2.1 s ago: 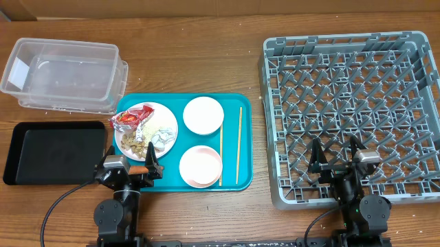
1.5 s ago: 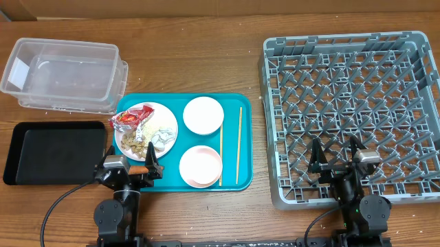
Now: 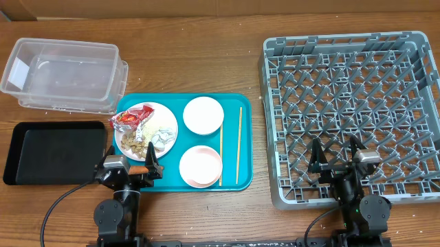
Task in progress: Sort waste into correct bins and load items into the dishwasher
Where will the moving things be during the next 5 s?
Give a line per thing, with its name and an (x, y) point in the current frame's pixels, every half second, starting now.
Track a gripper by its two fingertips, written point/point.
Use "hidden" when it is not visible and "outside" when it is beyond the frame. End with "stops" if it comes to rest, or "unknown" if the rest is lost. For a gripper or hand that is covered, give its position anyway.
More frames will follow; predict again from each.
red snack wrapper: (131, 118) (131, 118) (131, 118) (131, 118) (131, 118) (133, 118) (126, 106) (116, 92) hidden hidden hidden
robot's left gripper: (115, 147)/(150, 144) (114, 148)/(149, 144) (103, 149)/(142, 143) (93, 139)/(135, 131) (101, 132)/(139, 122) (103, 131)/(137, 118) (118, 130)/(124, 127) (112, 114)/(112, 114) (74, 64)/(74, 64) (68, 84)/(96, 70) (128, 125)/(159, 115)
robot's right gripper: (314, 142)/(351, 140) (314, 142)/(351, 140) (323, 143)/(364, 141) (327, 139)/(371, 140) (321, 140)/(362, 141) (322, 139)/(363, 141) (323, 139)/(364, 141) (324, 139)/(365, 141) (324, 139)/(366, 141) (324, 139)/(366, 141) (324, 144)/(365, 146)

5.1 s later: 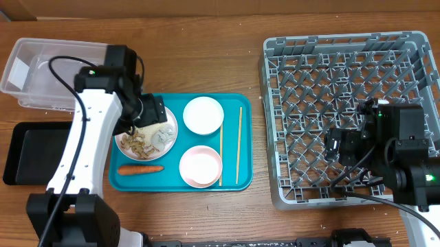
crumpled white napkin: (162, 139) (162, 139) (162, 139) (162, 139) (159, 128) (130, 94) (91, 64) hidden hidden (65, 78) (65, 78)
robot's left gripper: (130, 128)/(161, 119) (145, 140)/(169, 134) (152, 139)/(168, 136) (154, 142)/(166, 139) (154, 138)/(154, 138) (128, 96)/(128, 96) (70, 83)/(85, 74) (88, 113)/(113, 96) (147, 132)/(174, 127) (179, 159)/(204, 163) (189, 167)/(189, 167)
robot's right gripper: (324, 145)/(365, 147) (324, 146)/(365, 148) (324, 146)/(365, 148) (324, 146)/(365, 148) (324, 146)/(365, 148) (324, 146)/(365, 148) (324, 146)/(365, 148) (321, 144)/(362, 146) (296, 137)/(330, 138) (310, 146)/(348, 149) (312, 146)/(350, 149)

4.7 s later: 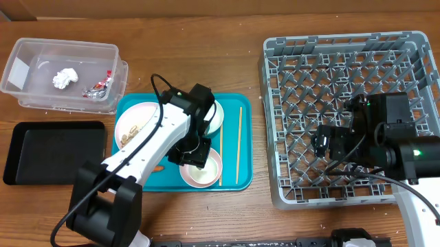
white cup: (201, 165) (206, 154) (231, 103) (256, 89) (272, 98) (274, 99) (272, 98) (318, 104) (398, 138) (417, 151) (415, 154)
robot's left gripper: (184, 166)/(200, 168) (182, 161)/(182, 161) (227, 96)/(227, 96) (240, 89)/(240, 89) (255, 98)/(255, 98) (259, 98)/(259, 98) (255, 98)/(259, 98) (179, 101)/(191, 99) (134, 103)/(149, 101) stops
robot's right gripper: (311, 146)/(349, 149) (313, 146)/(351, 148) (304, 111)/(339, 109) (269, 111)/(281, 86) (271, 117)/(273, 87) (271, 111)/(273, 92) (271, 110)/(273, 92) (308, 104)/(326, 106) (412, 136)/(433, 154) (423, 146)/outside (418, 142)/outside

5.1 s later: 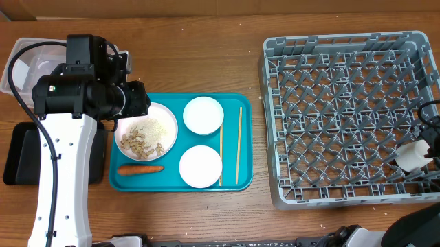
pink bowl: (201, 167) (201, 167) (201, 167) (201, 167) (201, 167) (202, 169) (218, 139) hidden hidden (388, 75) (387, 76)
robot's left gripper: (132, 106)/(149, 103) (130, 108)/(151, 104) (120, 114)/(143, 108) (103, 119)/(127, 110) stops
robot's right gripper: (418, 142)/outside (382, 110)/(403, 128) (258, 128)/(281, 121) (221, 155)/(237, 149) (219, 165)/(231, 160) (224, 166)/(224, 166) (291, 91)/(291, 91) outside outside (415, 94)/(420, 96) (374, 100)/(406, 106)

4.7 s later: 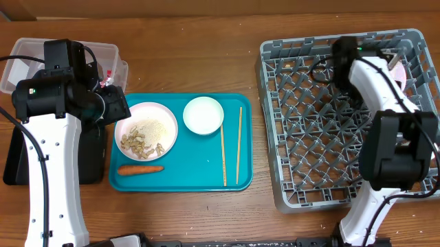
white bowl: (203, 115) (203, 115) (203, 115) (203, 115) (202, 116) (216, 99) (252, 54) (312, 58) (377, 74) (351, 80) (346, 84)
robot's right gripper: (379, 100)/(405, 103) (375, 86)/(413, 97) (250, 95)/(281, 91) (216, 115)/(239, 111) (221, 115)/(226, 115) (225, 115)/(225, 115) (267, 64)/(267, 64) (410, 57)/(410, 57) (389, 86)/(389, 86) (353, 92)/(358, 92) (322, 110)/(353, 109)

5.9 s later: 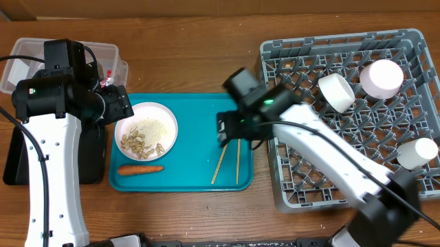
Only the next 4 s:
wooden chopstick: (225, 148) (225, 148) (225, 148) (224, 147) (225, 145) (244, 131) (286, 117) (288, 147) (289, 147)
robot's right gripper: (223, 136)/(254, 133) (216, 149)/(241, 151) (218, 153)/(239, 155) (220, 159)/(230, 160) (224, 159)/(225, 159) (242, 133)/(242, 133) (295, 130)/(295, 130) (285, 153)/(297, 150) (267, 105)/(281, 103)

